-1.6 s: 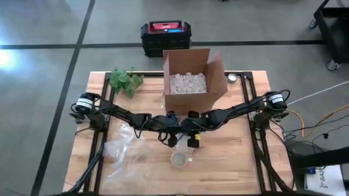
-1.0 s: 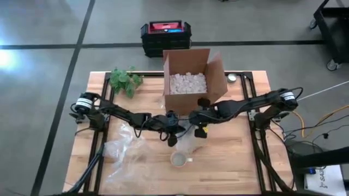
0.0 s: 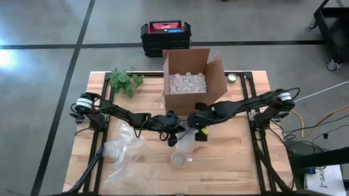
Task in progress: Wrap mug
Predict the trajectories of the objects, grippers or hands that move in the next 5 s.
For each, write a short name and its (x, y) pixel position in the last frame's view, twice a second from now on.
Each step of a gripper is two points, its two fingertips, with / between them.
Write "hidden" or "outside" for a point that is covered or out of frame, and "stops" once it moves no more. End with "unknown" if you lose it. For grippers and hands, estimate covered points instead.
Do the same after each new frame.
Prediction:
left gripper: (185, 128)/(185, 130) (184, 127)/(184, 129) (183, 126)/(183, 129) (183, 125)/(183, 128) (183, 131)/(183, 133) (187, 129)/(187, 132) (187, 129)/(187, 132) (172, 130)/(171, 136) (176, 130)/(175, 136) (179, 130)/(178, 136) (181, 130)/(181, 134)
right gripper: (186, 124)/(187, 130) (184, 125)/(185, 130) (183, 126)/(184, 130) (182, 127)/(182, 130) (182, 127)/(183, 130) (186, 125)/(187, 131) (181, 128)/(182, 133) (182, 130)/(182, 132) stops

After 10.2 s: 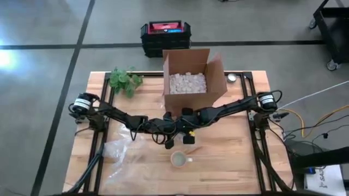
right gripper: (176, 127)/(176, 131) (185, 122)/(186, 128) (184, 124)/(185, 130) (181, 128)/(182, 132) (181, 130)/(182, 132) (181, 129)/(181, 132) (180, 128)/(181, 131) (181, 127)/(181, 131) (184, 127)/(184, 132) stops

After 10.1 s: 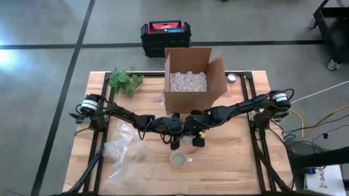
mug in bubble wrap: (189, 133) (189, 133) (190, 134) (190, 134) (191, 134) (191, 134) (197, 135) (195, 81) (192, 67) (186, 76) (183, 84)
left gripper: (189, 131)/(189, 133) (189, 131)/(189, 133) (189, 132)/(189, 133) (189, 131)/(189, 133) (190, 132)/(190, 133) (189, 130)/(189, 134) (180, 133)/(179, 135) (171, 129)/(170, 131) (169, 129)/(169, 131) (170, 130)/(169, 132) (163, 133)/(162, 135)
right gripper: (185, 128)/(185, 133) (184, 127)/(184, 133) (188, 130)/(189, 136) (187, 129)/(188, 134) (192, 131)/(195, 139) (187, 133)/(189, 139) (196, 134)/(198, 140) (198, 82)/(197, 89) (190, 65)/(193, 71) (184, 71)/(190, 78) (191, 80)/(194, 90)

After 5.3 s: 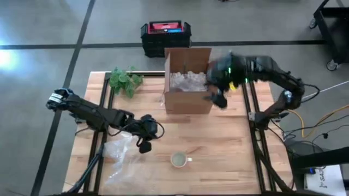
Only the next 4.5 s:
white mug: (179, 159) (179, 159) (179, 159) hidden (212, 130) (218, 127) (229, 121) stops
left gripper: (152, 136)/(149, 139) (143, 138)/(139, 141) (137, 142)/(132, 143) (135, 145)/(129, 144) (134, 146)/(129, 145) (133, 146)/(130, 145) (133, 146)/(131, 145) stops
right gripper: (206, 84)/(203, 98) (187, 136)/(190, 147) (176, 159)/(180, 166) (176, 161)/(179, 164) (195, 144)/(197, 146) (213, 130)/(215, 132) (224, 124)/(227, 127) (189, 144)/(193, 152) (167, 155)/(171, 164) (154, 160)/(158, 168)

